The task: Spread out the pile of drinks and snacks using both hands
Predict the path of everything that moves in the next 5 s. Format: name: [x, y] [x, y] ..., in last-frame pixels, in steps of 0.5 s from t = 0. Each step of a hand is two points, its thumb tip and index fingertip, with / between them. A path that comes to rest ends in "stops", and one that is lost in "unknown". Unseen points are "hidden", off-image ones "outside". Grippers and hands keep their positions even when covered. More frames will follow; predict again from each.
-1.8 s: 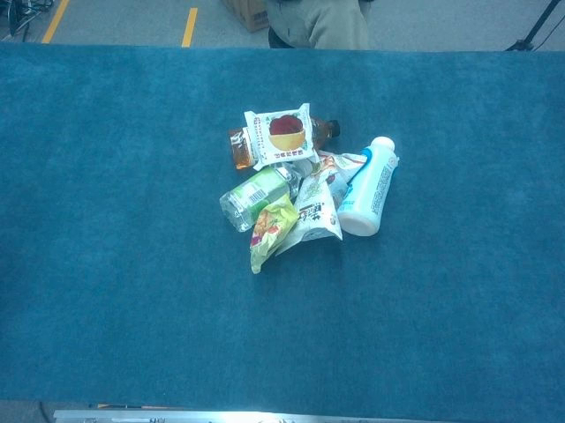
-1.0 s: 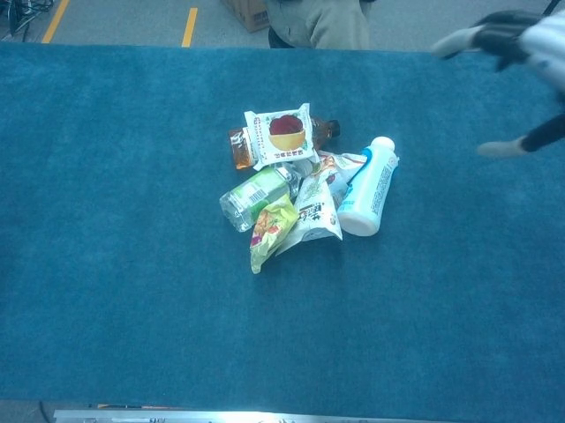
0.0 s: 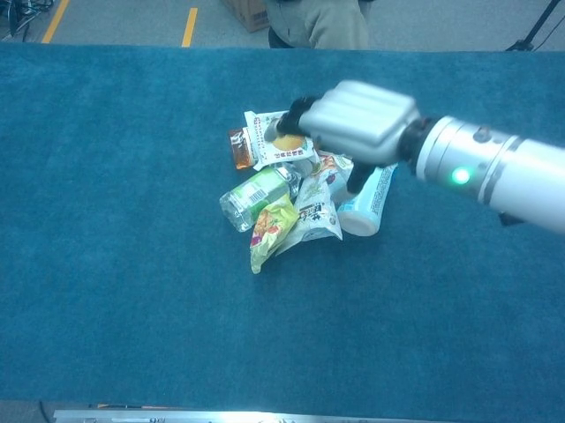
yellow snack bag: [272, 231] [272, 231] [272, 231] [276, 237] [282, 243] [266, 249] [254, 247] [258, 248] [269, 255] [289, 268] [315, 277]
white bottle with blue label: [369, 188] [369, 188] [369, 188] [370, 188] [378, 190] stops
right robot hand: [335, 197]/[267, 137] [311, 237]/[240, 189] [290, 269]/[221, 232] [281, 264]/[254, 249] [281, 267]/[265, 258] [264, 270]/[251, 260] [251, 267]/[240, 256] [248, 271]/[234, 257] [261, 271]/[236, 256] [299, 260]/[268, 245] [338, 237]/[312, 219]
human hand on the left: outside outside outside outside [360, 31]/[370, 43] [344, 27]/[356, 40] [332, 22]/[346, 35] stops
human hand on the right: outside outside outside [341, 4]/[360, 8] [351, 20]/[360, 30] [340, 25]/[335, 42] [329, 20]/[316, 40] stops

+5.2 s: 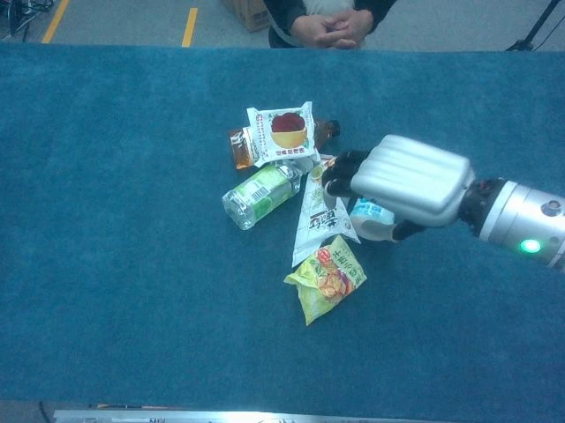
white bottle with blue label: [381, 191] [381, 191] [381, 191] [381, 191] [393, 203] [408, 212] [392, 202] [338, 169] [280, 197] [268, 232] [265, 234]
right robot hand: [355, 225]/[331, 204] [419, 218]/[364, 174] [423, 213]/[372, 172] [414, 214]/[361, 176] [418, 228]/[369, 195] [421, 231]/[384, 205] [402, 225]/[367, 191] [348, 201]/[311, 154] [296, 221]/[257, 179] [285, 255]/[244, 221] [289, 239]/[232, 191]
human hand on the left: [334, 20]/[348, 34] [336, 23]/[343, 41] [337, 25]/[347, 41] [335, 29]/[346, 43] [338, 31]/[347, 45] [336, 33]/[346, 45] [334, 35]/[344, 46] stops
human hand on the right: [331, 18]/[318, 39] [335, 19]/[337, 44] outside outside outside outside outside outside outside outside outside

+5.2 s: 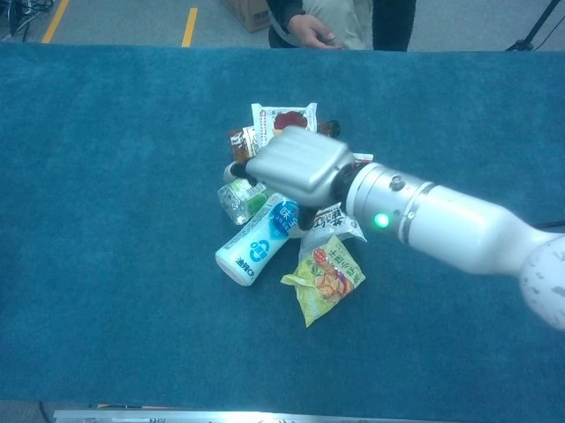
square white pastry packet: [286, 132] [286, 132] [286, 132] [292, 137] [307, 138] [347, 139] [401, 160] [397, 183] [389, 197] stops
right robot hand: [290, 233]/[228, 179] [338, 170]/[289, 103] [319, 161]/[275, 96] [311, 164]/[273, 106] [316, 164]/[285, 114] [354, 163]/[325, 113] [411, 184]/[376, 137] [428, 178]/[384, 112] [439, 169]/[392, 88] [442, 158]/[398, 75] [454, 145]/[412, 55]

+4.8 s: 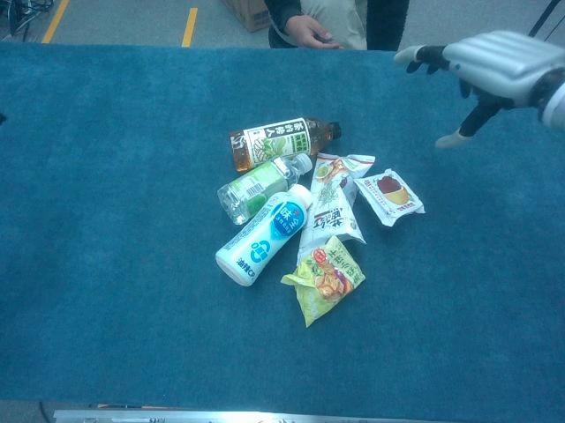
white bottle with blue label: [263, 235] [263, 235] [263, 235] [263, 235] [263, 235] [263, 235] [263, 235] [262, 233] [258, 221] [252, 204] [250, 201]
clear bottle with green label: [262, 188] [262, 188] [262, 188] [262, 188] [262, 188] [262, 188] [262, 188] [262, 187] [262, 182] [262, 172] [260, 170]
brown tea bottle with black cap: [282, 142] [282, 142] [282, 142] [282, 142] [282, 142] [282, 142] [282, 142] [282, 142] [282, 140] [281, 135] [279, 128]
left robot hand: outside [72, 169]/[107, 105] [129, 215]/[170, 154] [195, 254]/[243, 197] [239, 272]/[288, 211] [265, 271]/[310, 205] [273, 273]/[317, 202] [267, 269]/[310, 200] [246, 251]/[284, 186] [226, 221]/[257, 154] [215, 216]/[248, 150]
right robot hand: [437, 144]/[395, 59] [479, 147]/[436, 48] [510, 155]/[469, 51] [519, 162]/[480, 61] [524, 166]/[487, 68] [529, 169]/[494, 72] stops

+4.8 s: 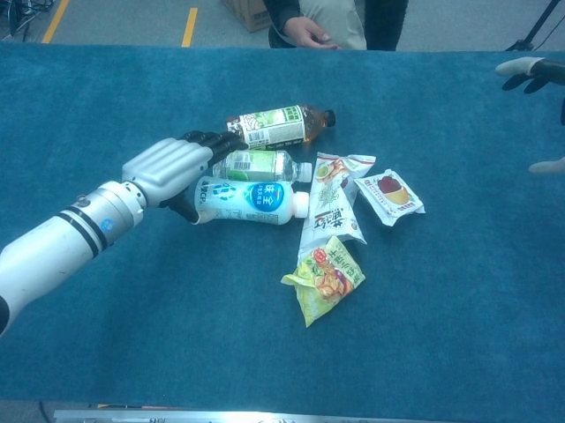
white bottle with blue label: [250, 201] [250, 202] [250, 203] [250, 203] [248, 211] [246, 218] [246, 219] [245, 219] [224, 216] [159, 212] [142, 214]
left robot hand: [215, 214]/[246, 147] [216, 220]/[251, 153] [215, 225]/[250, 160] [210, 229]/[239, 175] [201, 244]/[233, 195] [200, 247]/[237, 188] [203, 244]/[230, 186] [206, 241]/[229, 191] [187, 236]/[210, 191] [121, 225]/[140, 188] [111, 219]/[136, 172]
right robot hand: [530, 168]/[496, 70] [531, 170]/[498, 72] [533, 172]/[499, 73] [534, 172]/[501, 73] [536, 172]/[504, 72] [539, 172]/[508, 71] [542, 171]/[511, 70] [541, 170]/[511, 68] [540, 169]/[510, 67] [534, 170]/[502, 68] [535, 169]/[505, 66]

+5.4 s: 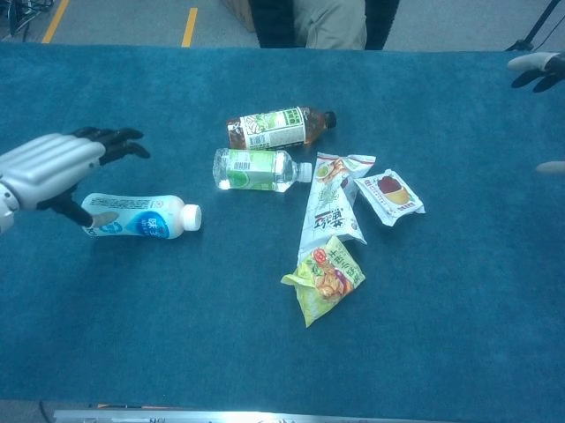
yellow snack bag: [325, 279] [325, 279] [325, 279] [325, 279] [325, 279] [325, 279] [328, 278] [329, 278] [330, 278] [340, 278] [358, 280]
square white pastry packet: [389, 197] [389, 197] [389, 197] [389, 197] [389, 197] hidden hidden [441, 198] stops
long white snack bag: [334, 204] [334, 204] [334, 204] [334, 204] [334, 204] [343, 201] [370, 197] [391, 195] stops
left robot hand: [117, 215]/[147, 156] [160, 196]/[190, 142] [162, 195]/[192, 143] [116, 199]/[145, 144] [64, 206]/[91, 145] [67, 213]/[94, 153] [74, 217]/[102, 158] [73, 218]/[100, 160] [67, 219]/[94, 160] [74, 221]/[102, 163] [85, 221]/[112, 163]
right robot hand: [537, 167]/[508, 64] [535, 152]/[506, 49] [498, 149]/[456, 57] [431, 189]/[369, 113] [370, 244]/[294, 183] [385, 254]/[313, 197] [414, 247]/[346, 186] [401, 264]/[325, 200] [360, 307]/[272, 252] [385, 312]/[299, 260] [421, 293]/[340, 233]
human hand on the left: outside outside outside outside [301, 12]/[296, 31] [278, 22]/[278, 36] [276, 30]/[276, 45] [279, 37]/[273, 46] [287, 40]/[279, 47] [303, 42]/[294, 48] [314, 44]/[305, 48]
human hand on the right: outside outside outside outside [362, 11]/[360, 28] [344, 15]/[343, 31] [345, 23]/[343, 37] [346, 32]/[344, 44] [355, 37]/[353, 47] [369, 43]/[372, 50] [379, 44]/[381, 50]

